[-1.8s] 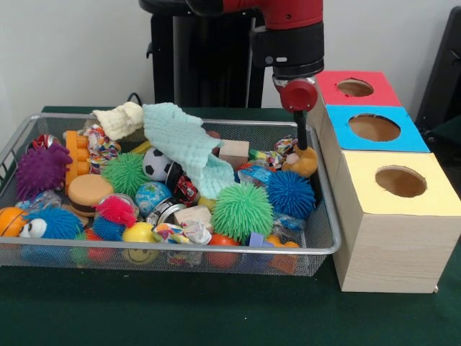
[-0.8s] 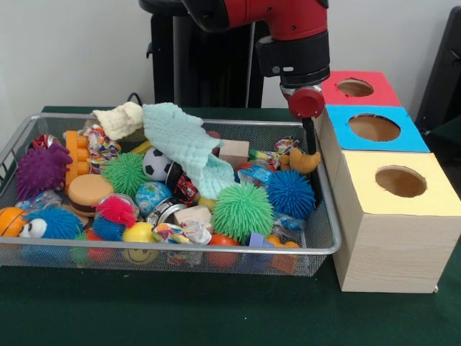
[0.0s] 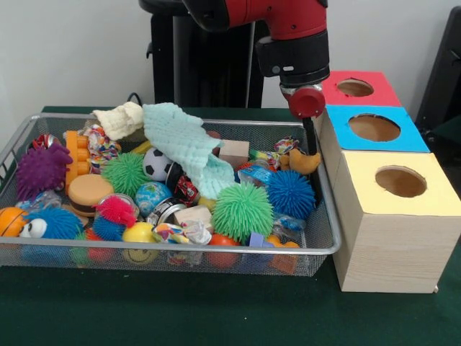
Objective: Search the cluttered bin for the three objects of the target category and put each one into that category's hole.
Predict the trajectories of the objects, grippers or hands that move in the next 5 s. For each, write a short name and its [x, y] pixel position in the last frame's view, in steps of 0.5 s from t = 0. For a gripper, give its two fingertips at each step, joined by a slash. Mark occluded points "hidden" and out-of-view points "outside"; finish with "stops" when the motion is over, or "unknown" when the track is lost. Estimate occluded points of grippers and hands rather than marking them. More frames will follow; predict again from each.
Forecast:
orange plush bear: [301, 162] [301, 164] [300, 165] [298, 167] [294, 167] [286, 168] [279, 170] [273, 169] [243, 140] [236, 104] [255, 84]
gripper: [313, 140]/[315, 150] [314, 141]/[317, 150] [317, 146]/[321, 154] [312, 151]/[317, 159] [305, 159]/[312, 166] [292, 163]/[299, 172] [287, 169]/[287, 169] [281, 172]/[281, 172] [250, 142]/[250, 142] [235, 97]/[235, 97] [261, 79]/[261, 79]

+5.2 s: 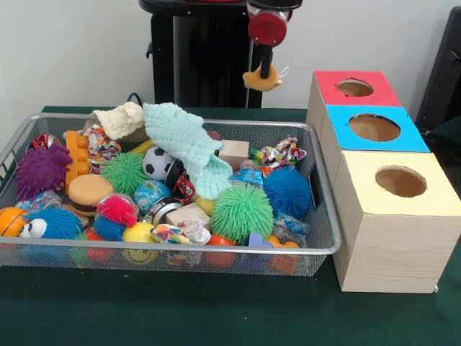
orange plush bear: [262, 78] [279, 63] [303, 53] [322, 55] [332, 53] [348, 52] [363, 50] [364, 50] [362, 57] [353, 64] [353, 69]
gripper: [268, 72]/[268, 72] [284, 59]/[284, 59] [307, 48]/[307, 48] [326, 51]/[326, 51] [332, 48]/[332, 48] [350, 46]/[350, 46] [366, 43]/[366, 43] [368, 42]/[368, 42] [367, 49]/[367, 49] [359, 56]/[359, 56] [358, 59]/[358, 59]

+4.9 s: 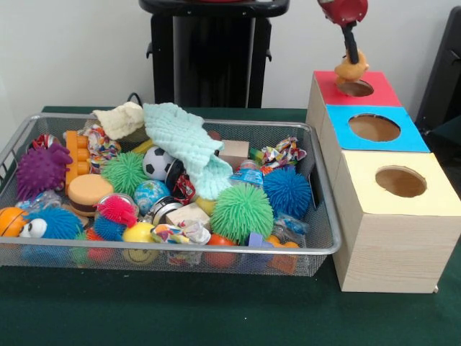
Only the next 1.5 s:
orange plush bear: [352, 68] [358, 74] [353, 82] [350, 86]
gripper: [357, 59]/[357, 59] [362, 64]/[362, 64] [356, 75]/[356, 75] [352, 79]/[352, 79]

